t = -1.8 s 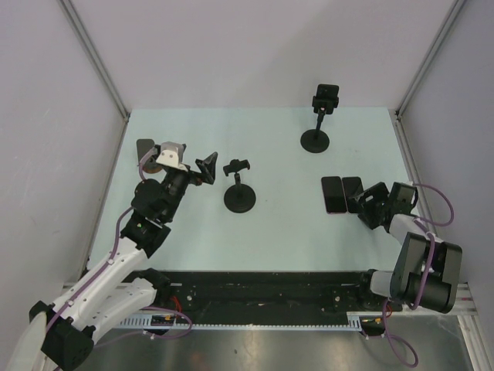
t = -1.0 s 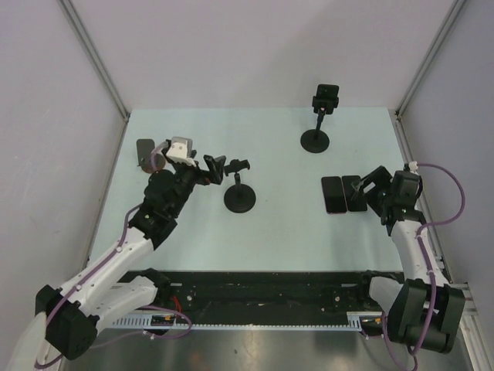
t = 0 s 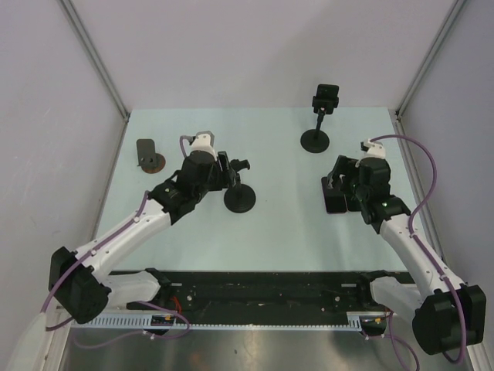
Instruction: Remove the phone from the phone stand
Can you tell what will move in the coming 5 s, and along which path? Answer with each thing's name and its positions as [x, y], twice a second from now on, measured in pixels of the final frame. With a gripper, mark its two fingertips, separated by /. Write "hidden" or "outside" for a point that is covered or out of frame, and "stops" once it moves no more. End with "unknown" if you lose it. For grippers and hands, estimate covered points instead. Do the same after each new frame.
black round-base clamp stand: [239, 188] [240, 191] [195, 167] [183, 151] [182, 148] stops
black round-base clamp stand with knob: [318, 126] [318, 126] [318, 126] [318, 126] [318, 126] [318, 126] [318, 126] [318, 126] [318, 126] [299, 142] [265, 179]
black smartphone: [326, 99] [326, 99] [326, 99] [326, 99] [326, 99] [326, 99] [326, 99] [325, 99] [324, 99] [301, 114] [255, 154]
robot's left gripper: [217, 174]/[234, 172] [220, 170]/[220, 170] [178, 147]/[178, 147] [163, 132]/[163, 132] [162, 128]/[162, 128] [156, 125]/[171, 126] [151, 114]/[178, 112] [185, 148]/[210, 152] [187, 152]/[212, 156] [194, 152]/[218, 160] [214, 155]/[230, 174]
robot's right gripper: [330, 175]/[354, 180] [324, 176]/[349, 178] [323, 175]/[348, 176] [324, 175]/[349, 175] [325, 174]/[350, 174] [327, 173]/[352, 174] [328, 141]/[354, 145] [320, 117]/[342, 120] [316, 113]/[330, 114] [306, 126]/[313, 125] [250, 172]/[253, 167]

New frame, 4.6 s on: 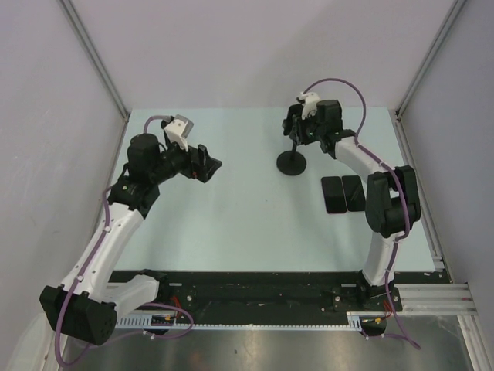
black round-base clamp stand with knob: [292, 148] [255, 191] [257, 203] [257, 203] [257, 202] [258, 202] [261, 200] [256, 194] [258, 196] stops
black smartphone: [292, 120] [240, 167] [245, 183] [246, 183] [246, 183] [248, 183] [247, 180] [241, 178] [242, 179] stops
robot's left gripper: [199, 151]/[221, 162] [218, 157]/[231, 178] [228, 167]/[234, 195] [241, 163]/[242, 190] [252, 164]/[251, 190] [255, 168]/[254, 188] [241, 160]/[256, 170] [228, 166]/[249, 167] [229, 167]/[250, 167] [230, 166]/[251, 169] [234, 161]/[252, 169]
robot's right gripper: [290, 136]/[296, 134] [247, 182]/[249, 176] [250, 200]/[252, 183] [258, 198]/[263, 172] [267, 194]/[276, 167] [266, 189]/[278, 164] [266, 180]/[283, 160] [254, 184]/[270, 167] [244, 187]/[255, 175] [248, 183]/[251, 180] [250, 185]/[253, 181]

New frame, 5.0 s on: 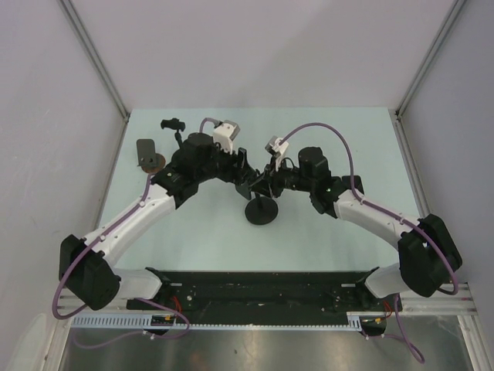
black round-base clamp stand with knob: [259, 198] [251, 196] [254, 196] [254, 196] [257, 195] [261, 194] [266, 190] [274, 185] [272, 186] stops
black smartphone: [245, 181] [237, 180] [240, 180] [242, 180] [244, 179] [247, 178] [253, 172] [263, 163] [261, 166] stops
robot's left gripper: [234, 161]/[252, 169] [223, 160]/[242, 166] [229, 165]/[250, 169] [228, 165]/[249, 168] [230, 163]/[250, 167] [232, 164]/[248, 172] [225, 164]/[226, 164] [235, 155]/[256, 169] [244, 144]/[267, 155] [250, 149]/[271, 159] [255, 154]/[272, 162]
robot's right gripper: [250, 185]/[253, 182] [254, 184]/[259, 178] [242, 186]/[253, 173] [243, 181]/[247, 178] [248, 181]/[252, 178] [252, 183]/[255, 179] [267, 174]/[271, 171] [269, 171]/[273, 168] [265, 174]/[269, 170] stops

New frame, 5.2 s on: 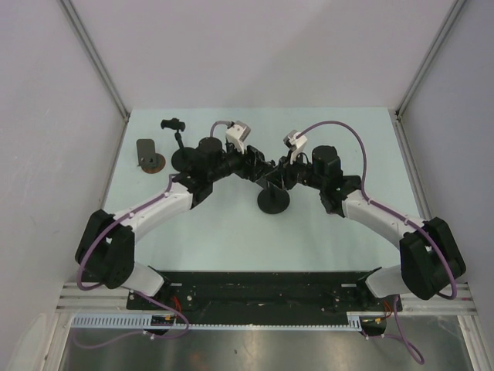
black round-base clamp stand with knob: [271, 187] [270, 189] [270, 189] [273, 186] [263, 170] [259, 165] stops
black smartphone: [258, 168] [252, 171] [252, 172] [249, 164] [233, 155] [229, 157] [232, 160] [235, 164] [240, 168] [242, 171] [264, 165]
robot's left gripper: [254, 155]/[269, 164] [248, 160]/[260, 170] [247, 165]/[258, 176] [241, 149]/[255, 160] [215, 138]/[233, 143] [212, 146]/[230, 148] [216, 151]/[233, 149] [221, 156]/[237, 152] [228, 160]/[243, 156] [231, 162]/[246, 158] [205, 142]/[229, 142]
robot's right gripper: [266, 175]/[270, 171] [264, 176]/[268, 173] [264, 176]/[267, 172] [264, 171]/[268, 167] [257, 156]/[261, 153] [254, 154]/[257, 150] [258, 163]/[269, 152] [250, 177]/[259, 160] [242, 179]/[251, 164] [244, 173]/[244, 173] [265, 173]/[265, 173]

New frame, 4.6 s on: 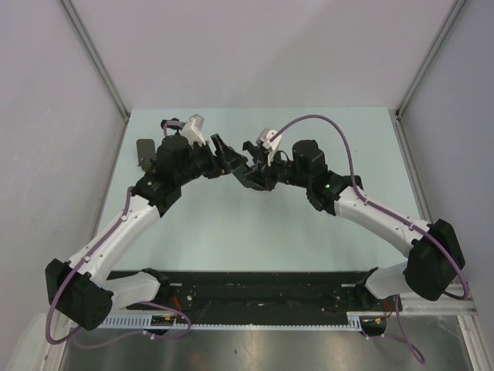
black smartphone: [242, 172] [272, 162] [294, 187] [302, 196] [307, 198] [307, 201] [307, 201] [307, 201] [314, 196] stops
robot's left gripper: [230, 162]/[245, 158] [189, 137]/[216, 138] [178, 158]/[206, 159] [180, 160]/[209, 162] [181, 158]/[209, 161] [181, 157]/[209, 160] [181, 158]/[209, 161] [181, 158]/[209, 161] [181, 158]/[209, 161] [188, 159]/[215, 164] [224, 146]/[243, 161]
robot's right gripper: [245, 173]/[245, 173] [278, 170]/[278, 170] [303, 194]/[303, 194] [304, 201]/[304, 201] [307, 203]/[314, 204] [306, 203]/[323, 206] [291, 197]/[316, 193] [296, 204]/[320, 196] [305, 199]/[329, 192] [299, 183]/[324, 178] [303, 158]/[330, 152]

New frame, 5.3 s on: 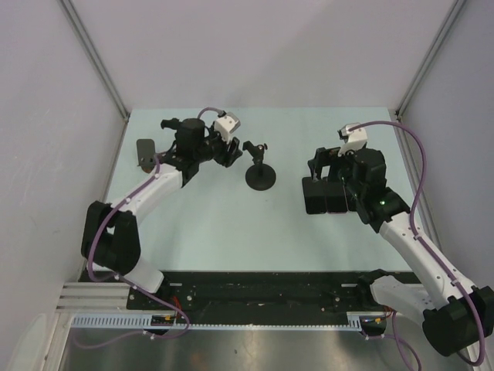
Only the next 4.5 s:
black round-base clamp stand with knob: [260, 166] [260, 166] [254, 166] [234, 161] [217, 152] [213, 149] stops
robot's left gripper: [232, 143]/[243, 153] [243, 145]/[248, 151] [245, 147]/[245, 147] [210, 145]/[210, 145] [198, 138]/[198, 138] [190, 131]/[203, 130] [167, 129]/[196, 127] [115, 159]/[147, 152] [105, 187]/[133, 177] [114, 186]/[140, 176]
robot's right gripper: [310, 161]/[337, 156] [314, 160]/[341, 155] [313, 160]/[338, 154] [310, 160]/[335, 154] [309, 160]/[334, 154] [309, 160]/[334, 154] [329, 155]/[358, 153] [367, 162]/[400, 168] [382, 184]/[417, 189] [380, 186]/[416, 189]

